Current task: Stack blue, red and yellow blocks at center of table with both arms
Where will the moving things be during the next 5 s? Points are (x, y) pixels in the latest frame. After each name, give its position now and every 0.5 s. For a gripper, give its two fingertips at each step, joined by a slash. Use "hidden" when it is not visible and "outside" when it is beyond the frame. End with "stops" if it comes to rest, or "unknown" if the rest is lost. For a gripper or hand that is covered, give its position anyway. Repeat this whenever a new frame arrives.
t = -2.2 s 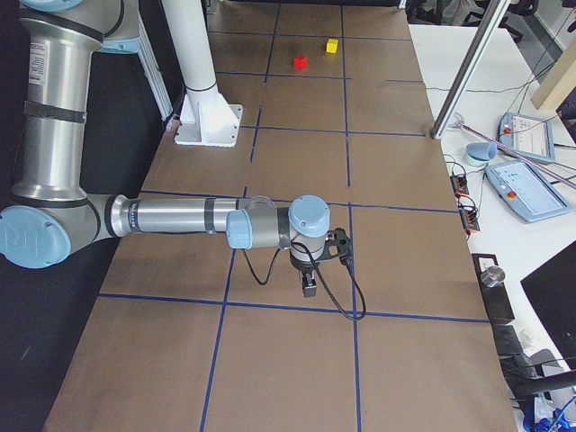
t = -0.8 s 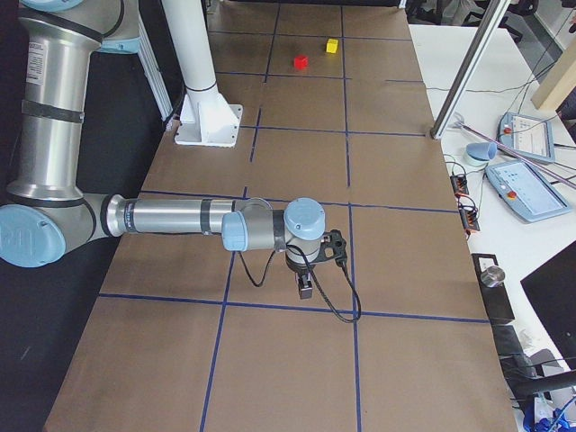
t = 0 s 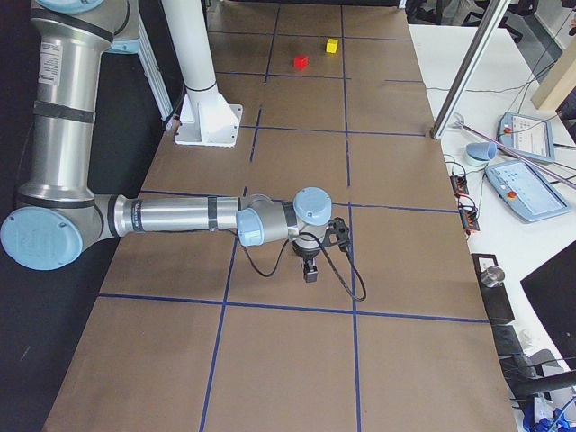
blue block: hidden hidden (305, 246) (305, 246) (308, 227) (312, 199) (317, 168) (321, 133) (325, 127) stops
robot's right gripper: (301, 250)/(307, 278) (308, 229)/(315, 254) (304, 228)/(313, 251) (304, 233)/(312, 255) (300, 237)/(306, 257) (308, 218)/(312, 231) (315, 160)/(317, 171) (323, 130)/(323, 140) (325, 122)/(324, 131) (322, 124)/(321, 132) (321, 120)/(320, 133)

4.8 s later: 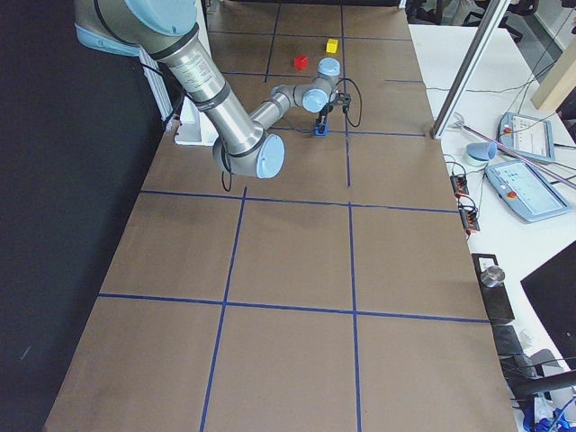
red block: (301, 62) (301, 62) (301, 62) (301, 62) (301, 62) (301, 62) (304, 66) (307, 70) (311, 74) hidden hidden
robot's left gripper: outside outside (315, 0)/(310, 6) (315, 31)/(306, 36) (311, 47)/(302, 54) (308, 51)/(299, 58) (305, 54)/(296, 61) (303, 58)/(298, 62) (312, 68)/(307, 72) (309, 88)/(307, 94) (315, 100)/(313, 107)
robot's right gripper: (321, 123)/(320, 132) (324, 112)/(325, 126) (335, 111)/(334, 129) (329, 135)/(328, 155) (327, 143)/(326, 164) (327, 144)/(326, 165) (327, 144)/(325, 165) (323, 148)/(322, 169) (319, 151)/(315, 173) (323, 157)/(317, 180) (323, 159)/(316, 182)

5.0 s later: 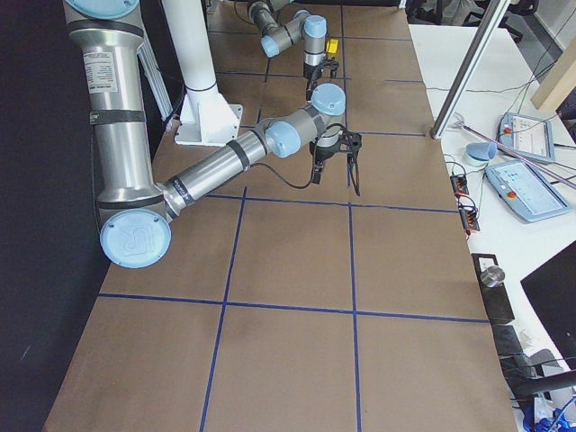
robot's left gripper: (315, 100)/(313, 107) (316, 107)/(316, 114) (320, 109)/(320, 117) (320, 110)/(320, 118) (320, 110)/(320, 118) (322, 111)/(322, 119) (322, 111)/(322, 119) (322, 109)/(322, 120) (322, 97)/(322, 110) (330, 59)/(327, 69) (341, 23)/(335, 33)

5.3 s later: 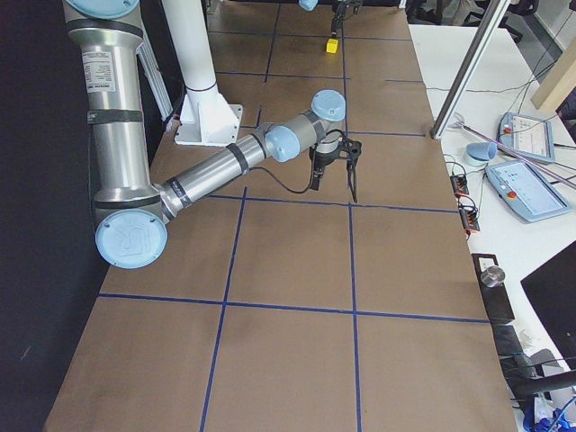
yellow block: (332, 46) (332, 46) (332, 46) (332, 46) (332, 46) (329, 56) (326, 66) (322, 76) hidden hidden hidden
robot's left gripper: (340, 25)/(335, 34) (338, 31)/(335, 39) (336, 32)/(332, 41) (335, 34)/(332, 42) (334, 36)/(331, 44) (338, 40)/(336, 45) (340, 48)/(339, 53) (322, 76)/(322, 83) (325, 93)/(326, 101) (323, 99)/(324, 107) (325, 100)/(325, 108)

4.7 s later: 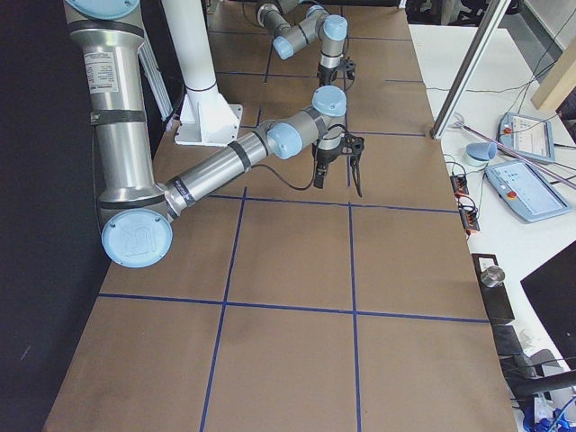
robot's left gripper: (323, 99)/(324, 107) (325, 100)/(326, 108) (324, 101)/(325, 109) (323, 102)/(324, 110) (323, 102)/(324, 110) (323, 102)/(324, 110) (323, 102)/(324, 109) (324, 102)/(324, 109) (325, 97)/(325, 110) (324, 83)/(324, 95) (321, 56)/(318, 66)

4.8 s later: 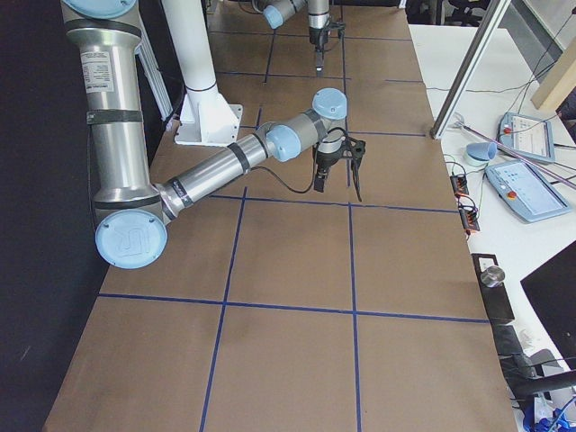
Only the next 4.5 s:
robot's left gripper: (322, 65)/(321, 75) (319, 36)/(313, 44) (328, 1)/(321, 7) outside outside outside stops
robot's right gripper: (327, 167)/(321, 190) (328, 185)/(323, 209) (312, 211)/(310, 238) (303, 233)/(303, 263) (288, 255)/(289, 286) (285, 259)/(285, 290) stops

